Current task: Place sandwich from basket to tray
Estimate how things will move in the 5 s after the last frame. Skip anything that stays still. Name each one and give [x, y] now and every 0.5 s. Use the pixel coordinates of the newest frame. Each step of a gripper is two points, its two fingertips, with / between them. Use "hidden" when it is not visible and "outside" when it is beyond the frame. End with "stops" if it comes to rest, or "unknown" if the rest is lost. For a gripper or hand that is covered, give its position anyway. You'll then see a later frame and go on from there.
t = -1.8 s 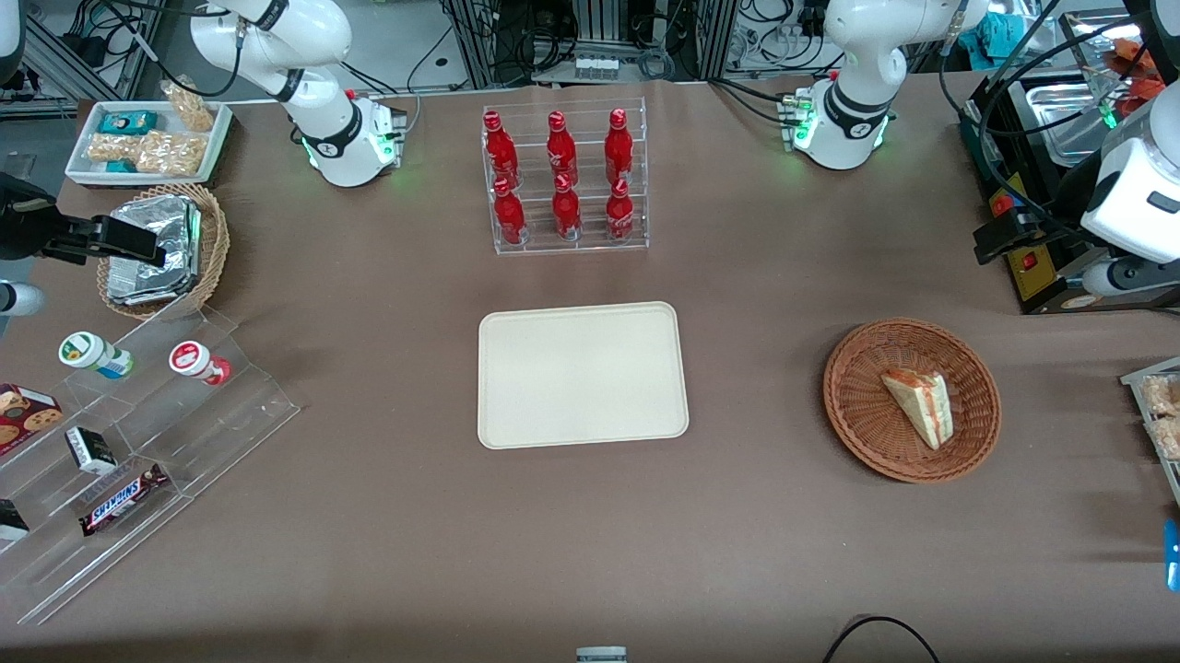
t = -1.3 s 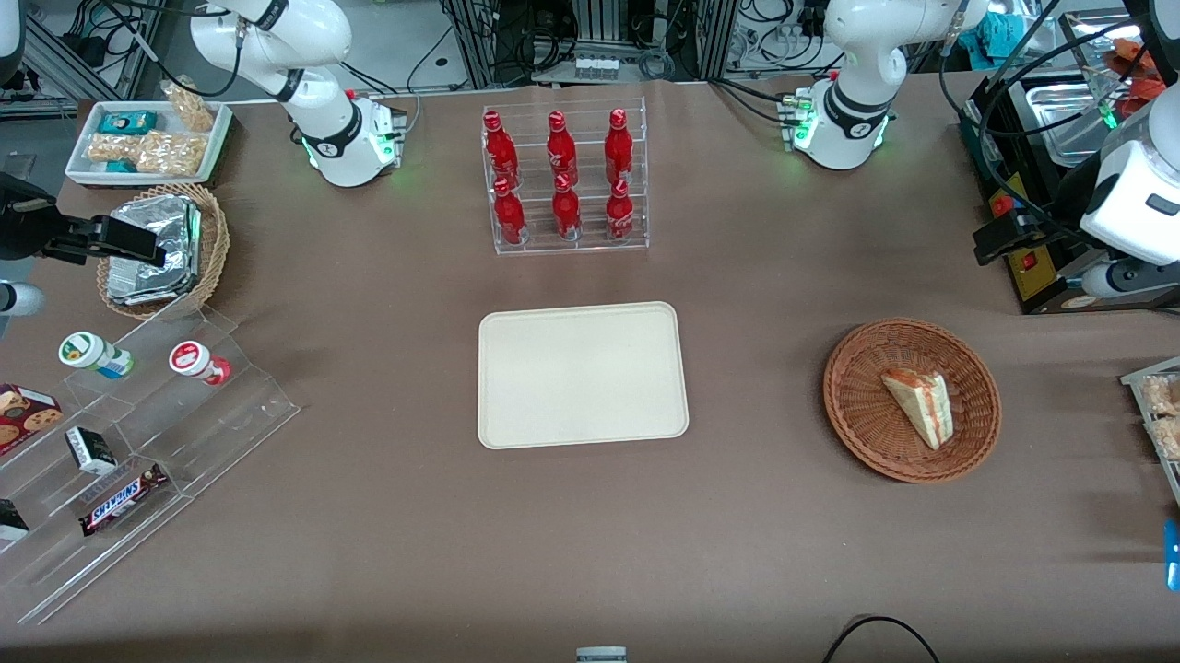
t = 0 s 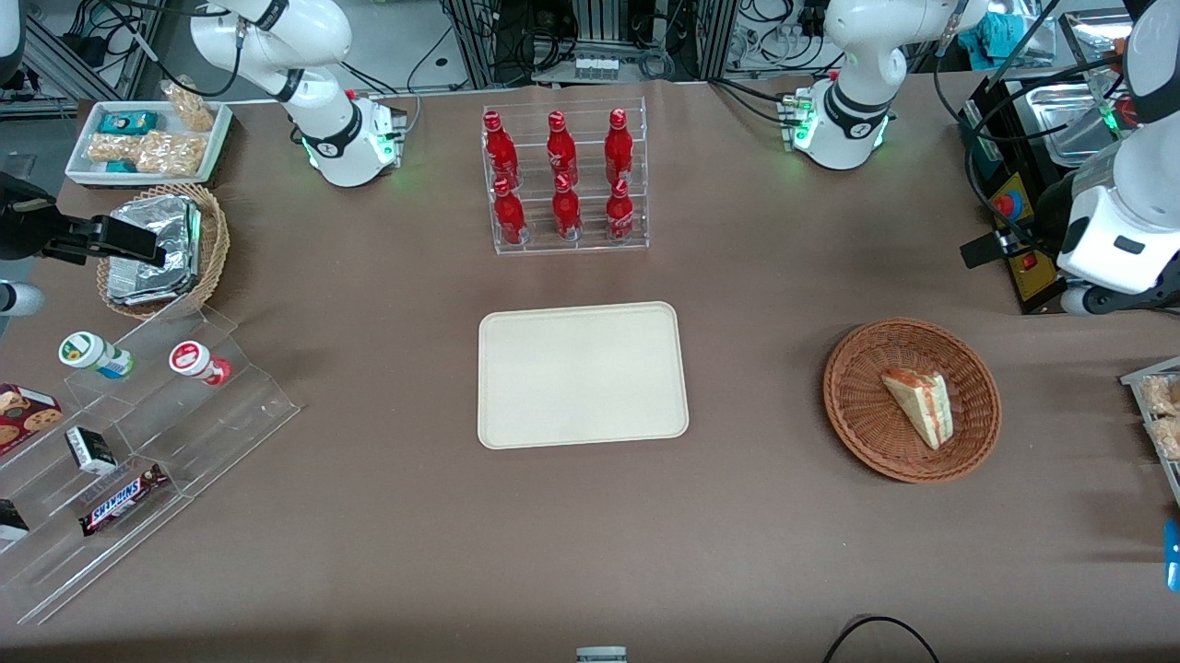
triangular sandwich: [920, 405] [920, 405] [920, 405] [920, 405] [920, 405] [920, 405] [920, 405] [918, 407] [915, 407] [817, 391] [708, 374]
gripper: [968, 259]/[1038, 233] [964, 303]/[1025, 277] [946, 346]/[1000, 322] [923, 377]/[973, 355] [904, 399]/[951, 379] [893, 407]/[938, 388] [899, 400]/[934, 383] [909, 396]/[922, 390] [910, 393]/[921, 389] [820, 366]/[830, 364] [705, 333]/[716, 331]

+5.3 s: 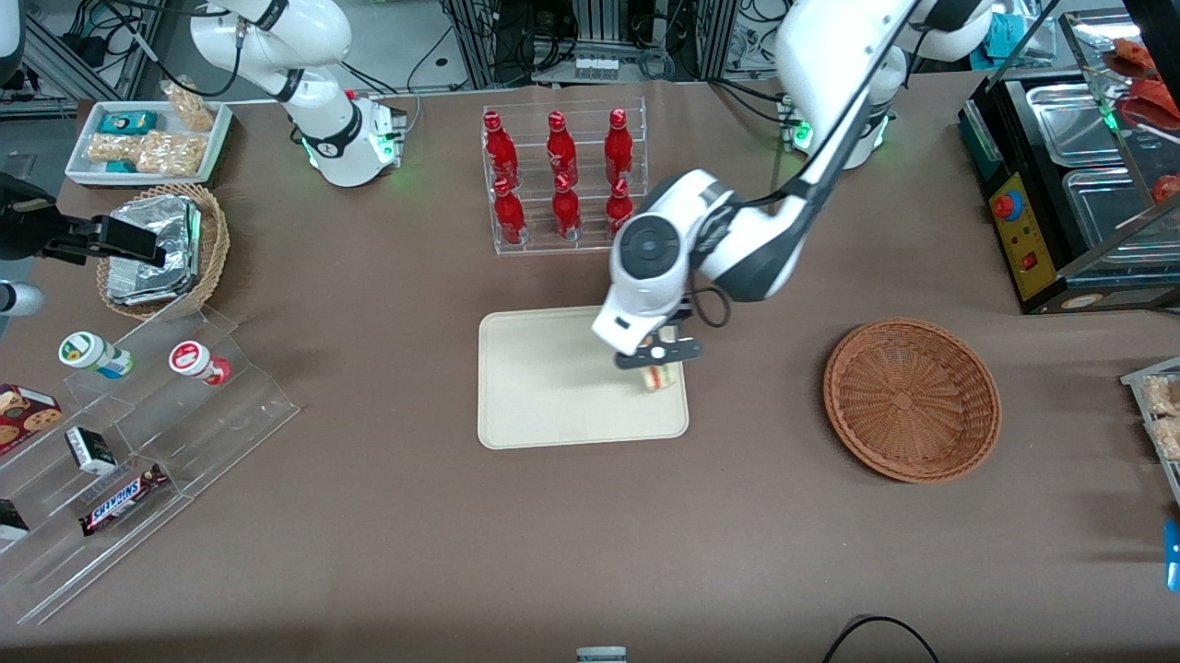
triangular sandwich: [653, 365] [604, 365] [588, 359] stops
gripper: [645, 330]/[657, 328] [583, 338]/[595, 336] [575, 330]/[588, 328] [583, 331]/[599, 328] [573, 335]/[607, 329] [564, 340]/[612, 330] [635, 340]/[688, 322] [767, 316]/[826, 293] [935, 277]/[1004, 249] [1028, 234]/[1102, 212] [984, 223]/[1057, 204]

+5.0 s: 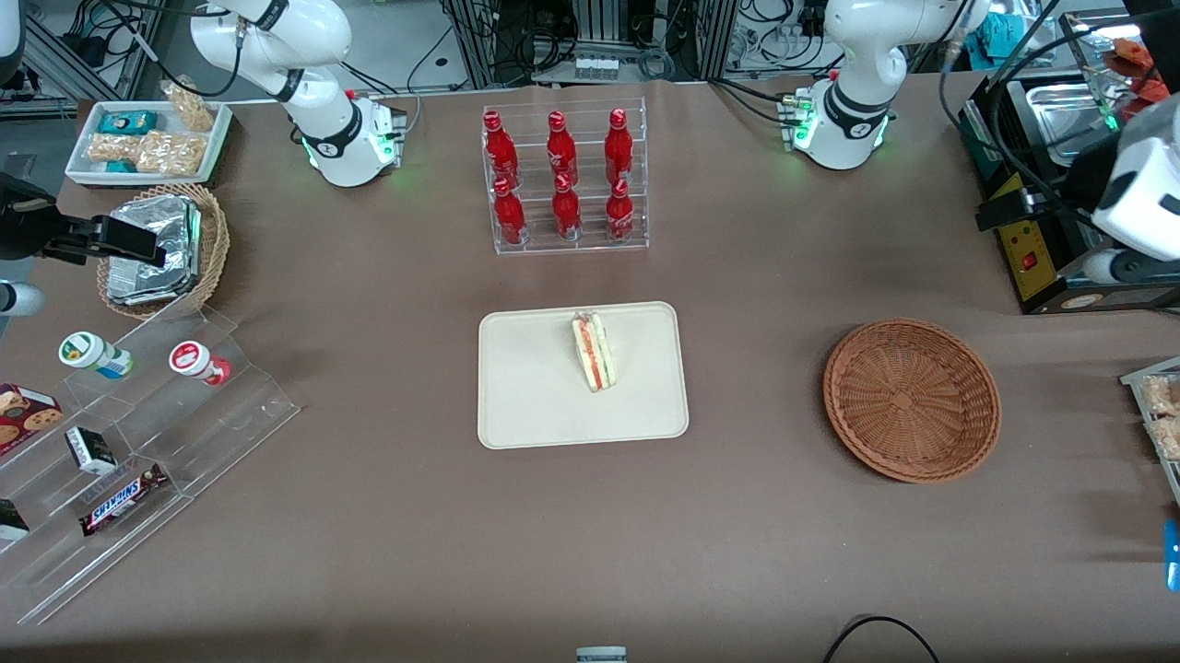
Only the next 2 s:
gripper: [981, 222]/[1054, 204] [953, 227]/[1028, 213] [959, 233]/[1034, 218] [963, 241]/[1038, 226] [967, 240]/[1044, 227]

